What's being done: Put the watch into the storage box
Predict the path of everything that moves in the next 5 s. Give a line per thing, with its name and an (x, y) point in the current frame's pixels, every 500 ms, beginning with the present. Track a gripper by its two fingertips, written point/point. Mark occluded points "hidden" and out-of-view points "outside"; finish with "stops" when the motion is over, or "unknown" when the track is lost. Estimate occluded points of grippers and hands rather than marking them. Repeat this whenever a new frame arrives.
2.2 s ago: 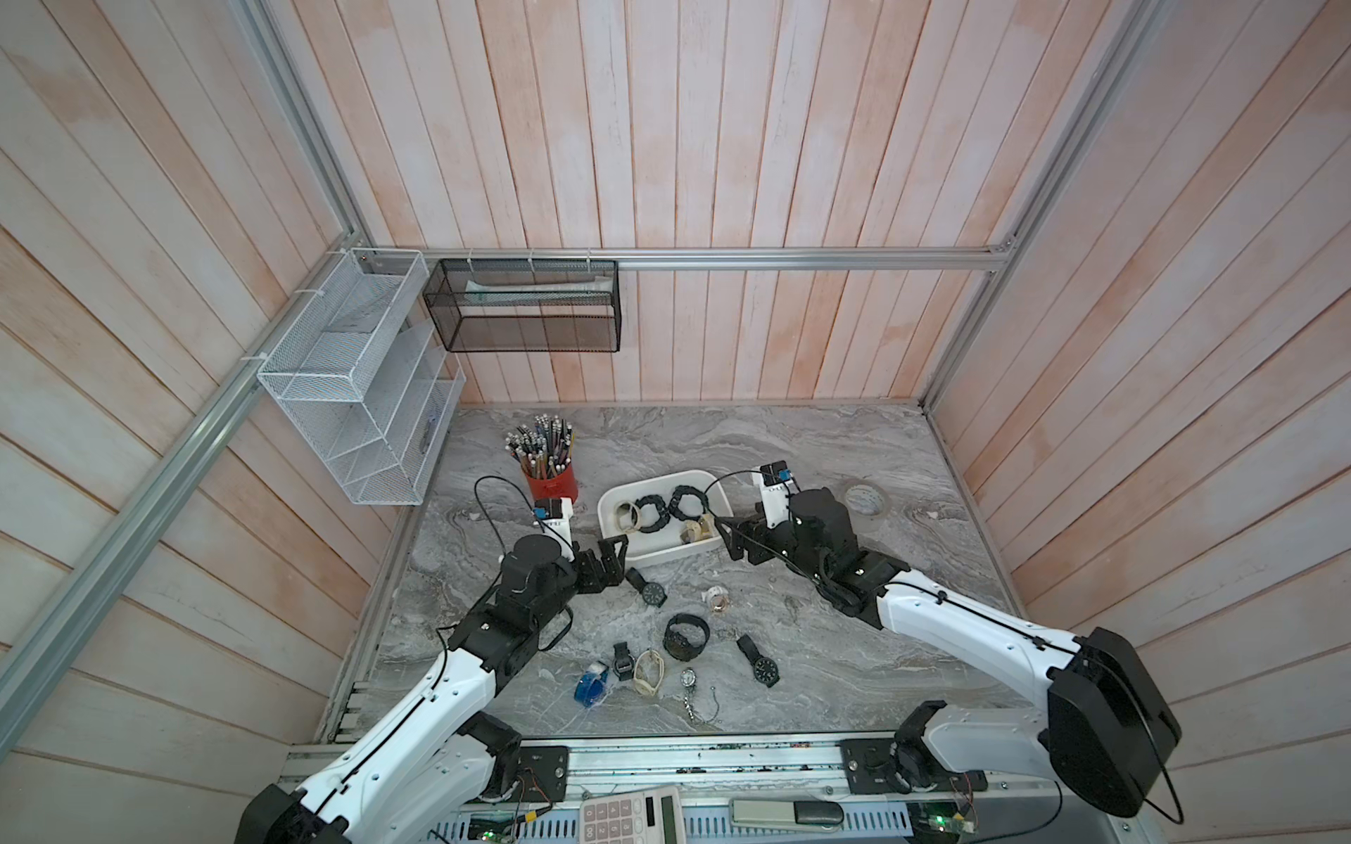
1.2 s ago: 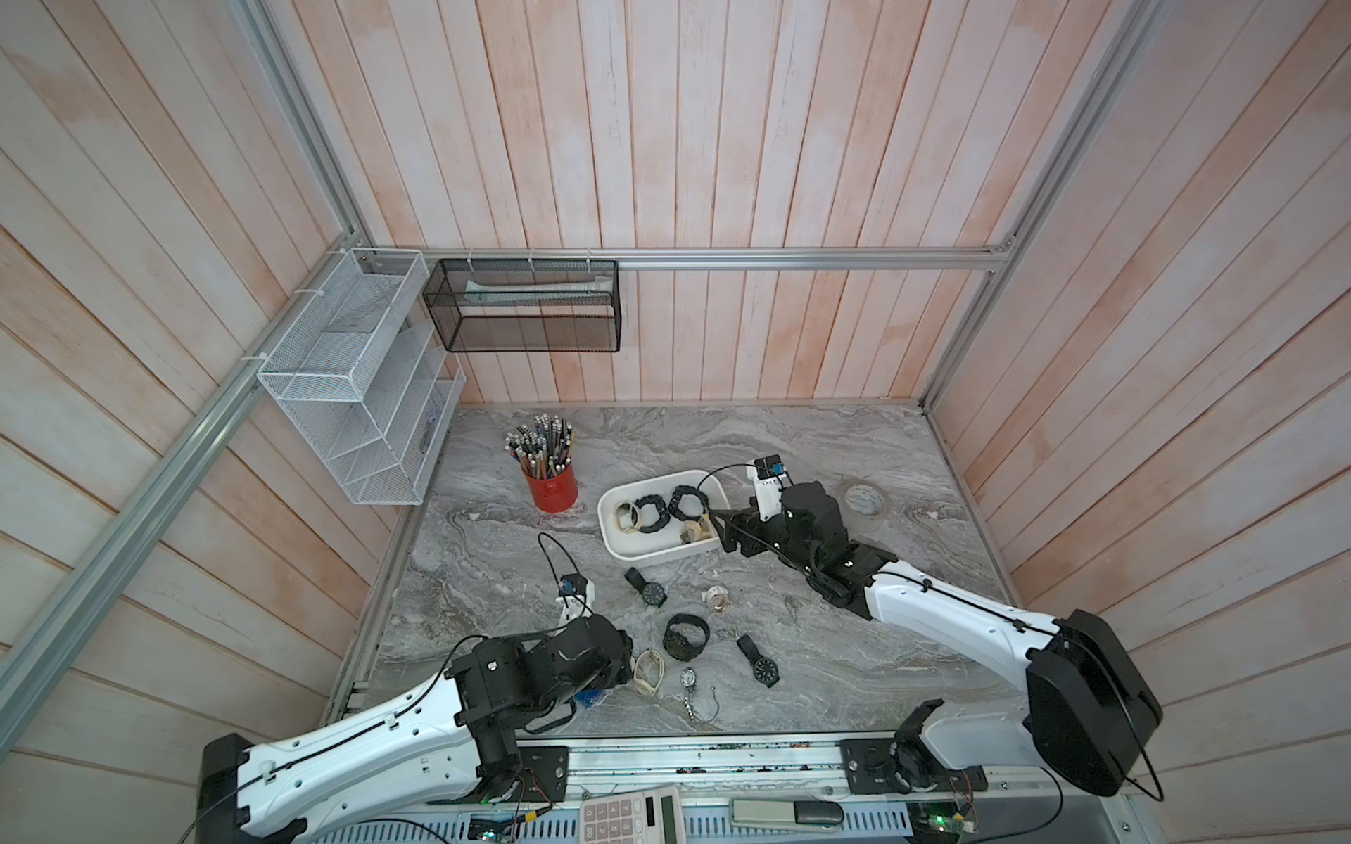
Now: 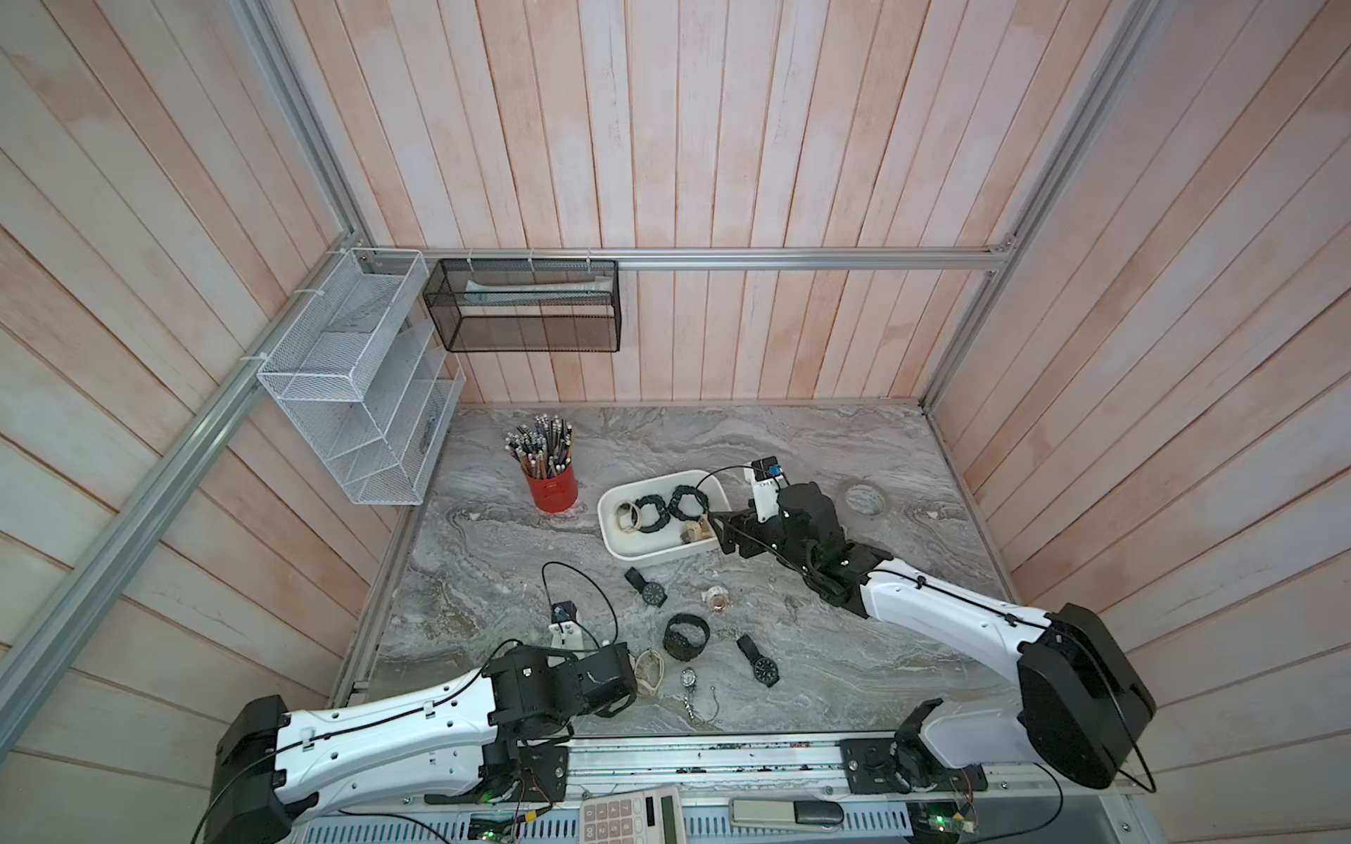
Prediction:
robot's left gripper: (572, 681)/(601, 676) (584, 675)/(597, 673) (594, 651)/(604, 649) (611, 552)/(621, 551) (633, 507)/(642, 507) (631, 510)/(640, 510) (635, 525)/(643, 526) (622, 520)/(664, 521) (599, 540)/(646, 541) (591, 544)/(638, 542) (586, 548)/(633, 544)
robot's right gripper: (709, 516)/(748, 504) (709, 516)/(748, 504) (709, 516)/(748, 504) (715, 510)/(755, 498) (724, 513)/(765, 502) (726, 512)/(767, 502) (727, 511)/(768, 501) (728, 512)/(768, 502) (727, 515)/(768, 506) (738, 539)/(771, 533) (732, 626)/(760, 615)

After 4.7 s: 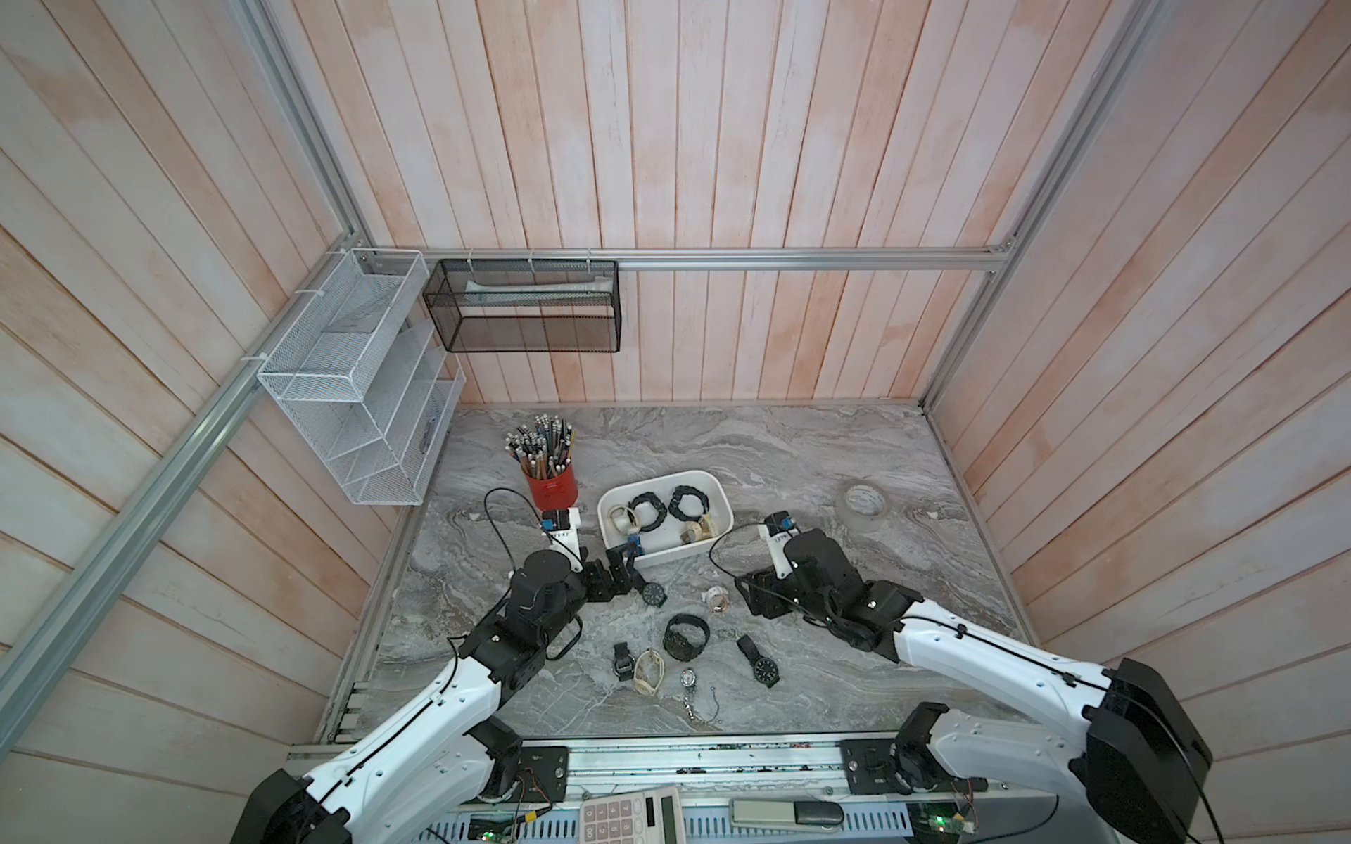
black flat-strap watch: (758, 660) (758, 661) (758, 662) (758, 663) hidden hidden hidden (703, 498) stops
robot's left gripper: (588, 548)/(634, 545) (586, 548)/(632, 544) (585, 547)/(631, 544) (583, 548)/(630, 544) (581, 551)/(627, 547) (578, 561)/(624, 555) (576, 568)/(621, 560) (573, 575)/(618, 566) (573, 576)/(618, 566) (577, 585)/(621, 576) (578, 607)/(618, 596)
robot's right gripper: (736, 581)/(769, 572) (734, 637)/(759, 628) (736, 648)/(755, 641) (744, 632)/(754, 629) (739, 562)/(749, 558) (719, 489)/(728, 486) (703, 477)/(712, 474) (696, 492)/(705, 487) (688, 482)/(720, 468) (725, 520)/(765, 507) (725, 504)/(765, 493)

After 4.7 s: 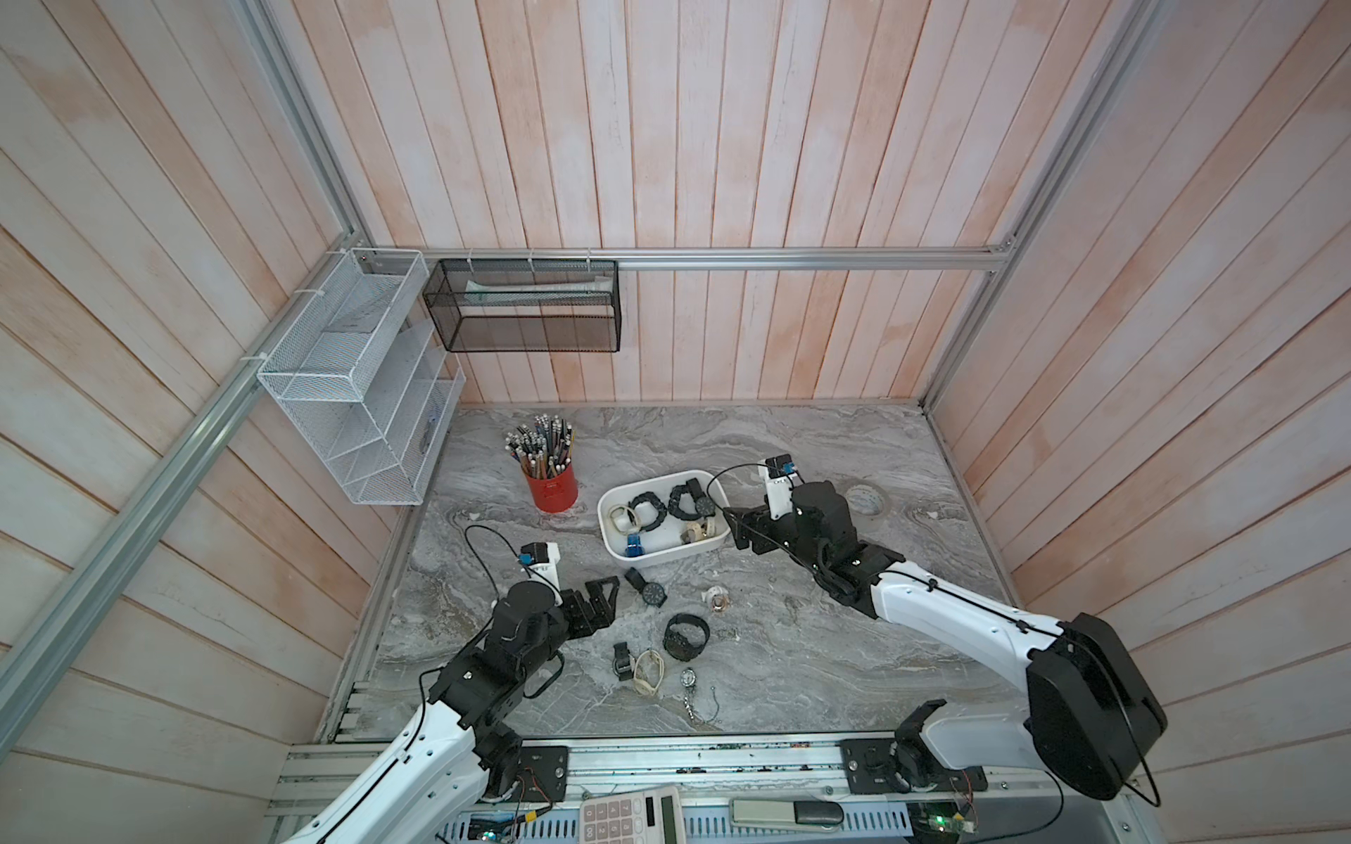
robot's left gripper: (574, 592)/(617, 581) (594, 626)/(633, 619) (601, 651)/(636, 649) (607, 652)/(634, 650) (618, 648)/(632, 648) (617, 631)/(627, 630) (614, 549)/(622, 548) (628, 497)/(636, 497) (638, 495)/(646, 495) (645, 507)/(652, 508) (629, 490)/(675, 492)

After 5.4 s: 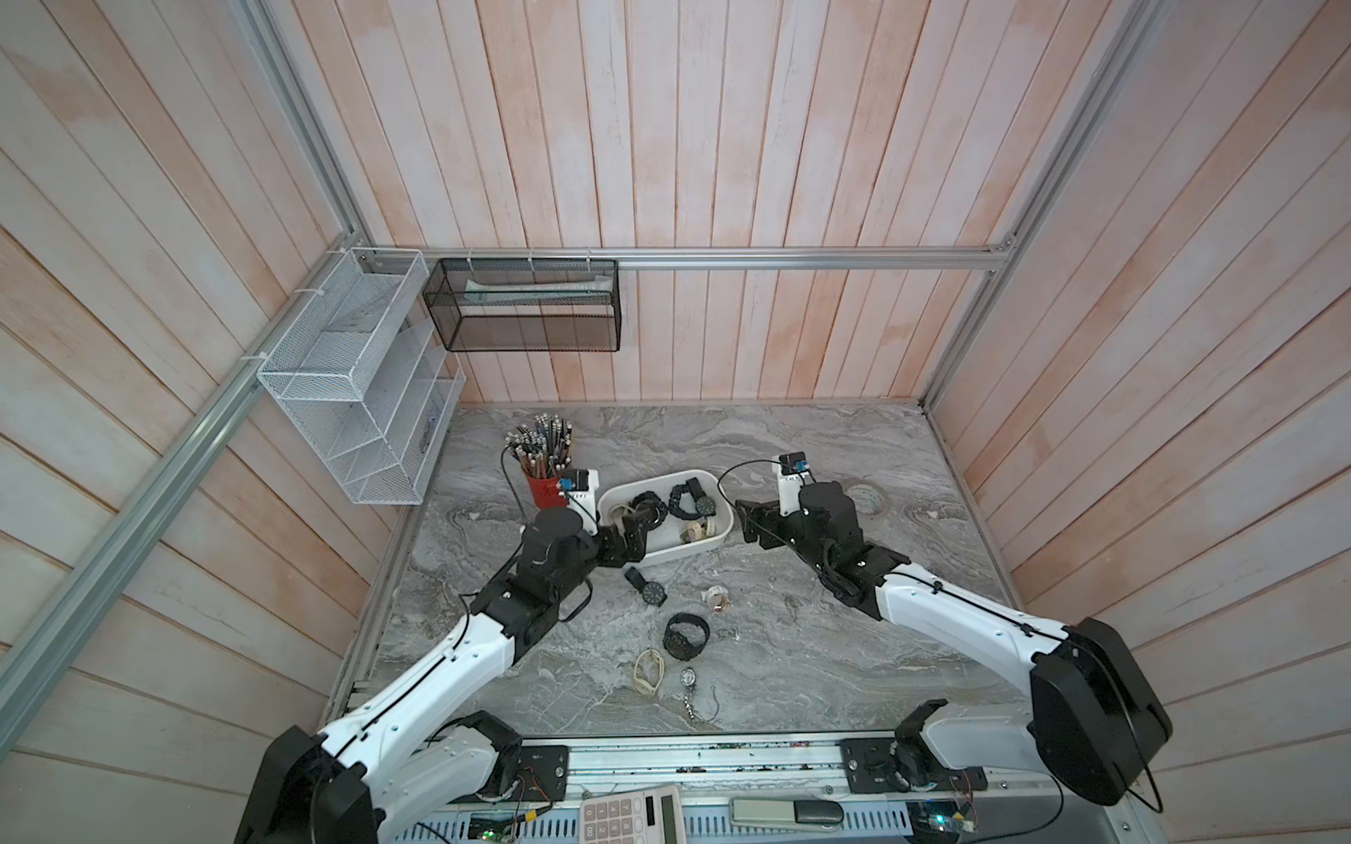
robot's left gripper: (600, 514)/(649, 515) (592, 541)/(639, 539) (588, 554)/(635, 550) (586, 553)/(633, 549) (586, 556)/(632, 552) (586, 557)/(633, 553) (587, 560)/(633, 555) (590, 565)/(633, 558) (585, 577)/(626, 568) (585, 585)/(627, 576) (588, 590)/(630, 581)
robot's right gripper: (736, 504)/(778, 495) (734, 514)/(773, 507) (706, 563)/(741, 553) (701, 583)/(726, 576) (706, 588)/(720, 584) (715, 567)/(719, 566) (733, 528)/(737, 527) (741, 468)/(745, 467) (720, 465)/(723, 464) (708, 474)/(710, 473) (694, 469)/(719, 462)

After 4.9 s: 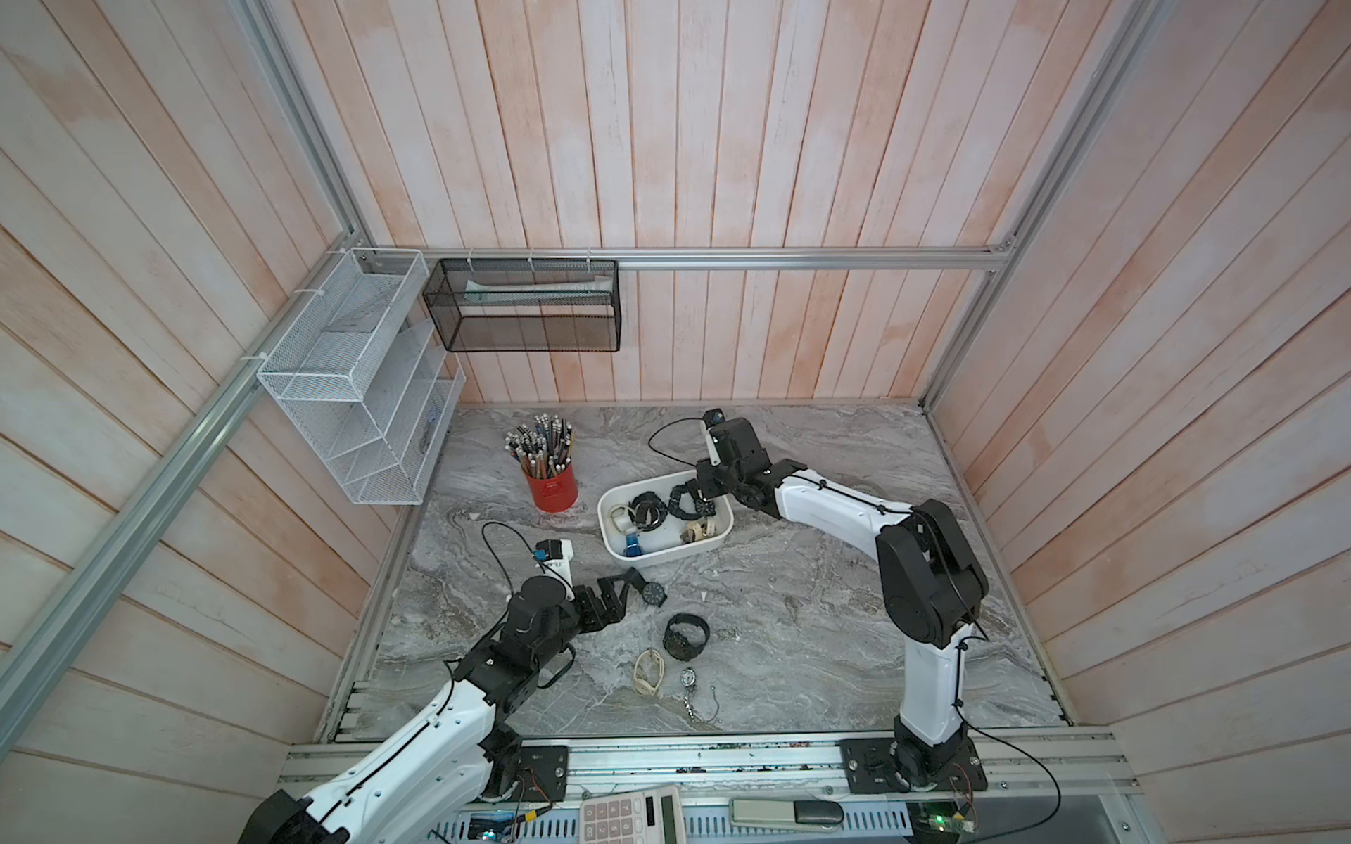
black round-faced watch: (646, 587) (646, 587) (646, 587) (646, 587) (646, 587) (645, 583) (643, 576) (648, 563) (658, 545) (667, 526) (668, 525)
robot's left gripper: (586, 588)/(628, 579) (593, 589)/(634, 584) (597, 590)/(634, 587) (609, 580)/(641, 579) (624, 575)/(645, 574) (635, 575)/(638, 575) (637, 565)/(638, 565) (637, 560)/(638, 560) (658, 518)/(659, 518) (669, 504)/(670, 504) (667, 513)/(670, 514)
robot's right gripper: (698, 471)/(715, 466) (727, 480)/(769, 471) (734, 499)/(774, 491) (733, 498)/(773, 492) (736, 500)/(775, 494) stops

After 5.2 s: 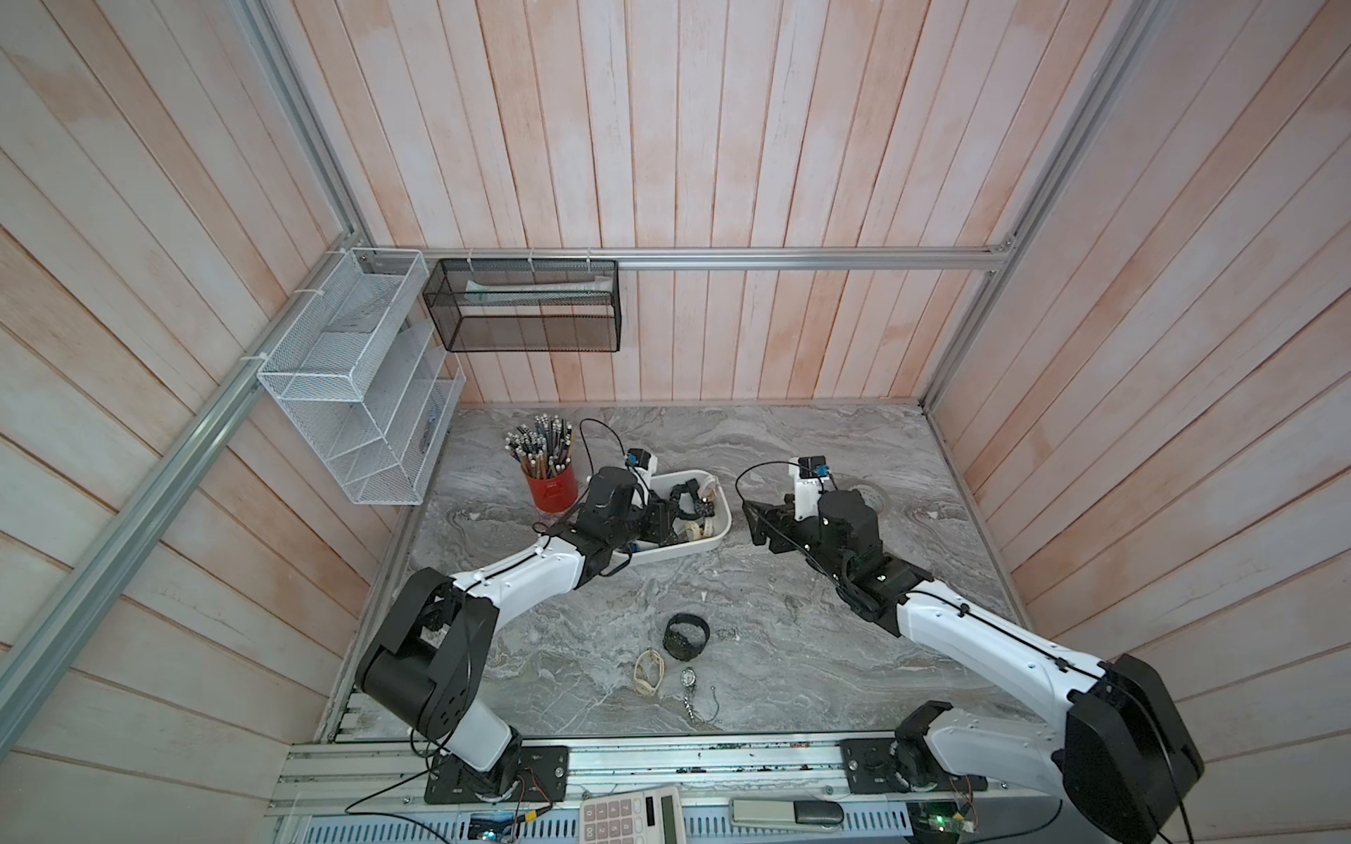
black wide-band watch: (686, 635) (686, 635) (686, 635) (686, 635) (686, 635) (687, 629) (690, 596) (695, 545) (696, 484) (685, 492) (682, 502)
robot's left gripper: (659, 506)/(679, 508) (623, 509)/(667, 516) (608, 533)/(652, 536) (598, 541)/(643, 541) (591, 545)/(635, 544) (588, 549)/(633, 547) (586, 550)/(632, 548) (585, 554)/(630, 551) stops
robot's right gripper: (744, 504)/(784, 498) (739, 508)/(779, 503) (735, 515)/(769, 510) (704, 594)/(728, 584) (697, 625)/(718, 617) (699, 624)/(703, 623) (705, 610)/(706, 609) (722, 523)/(724, 522) (715, 472)/(717, 471) (699, 480)/(700, 479) (685, 486)/(703, 479)

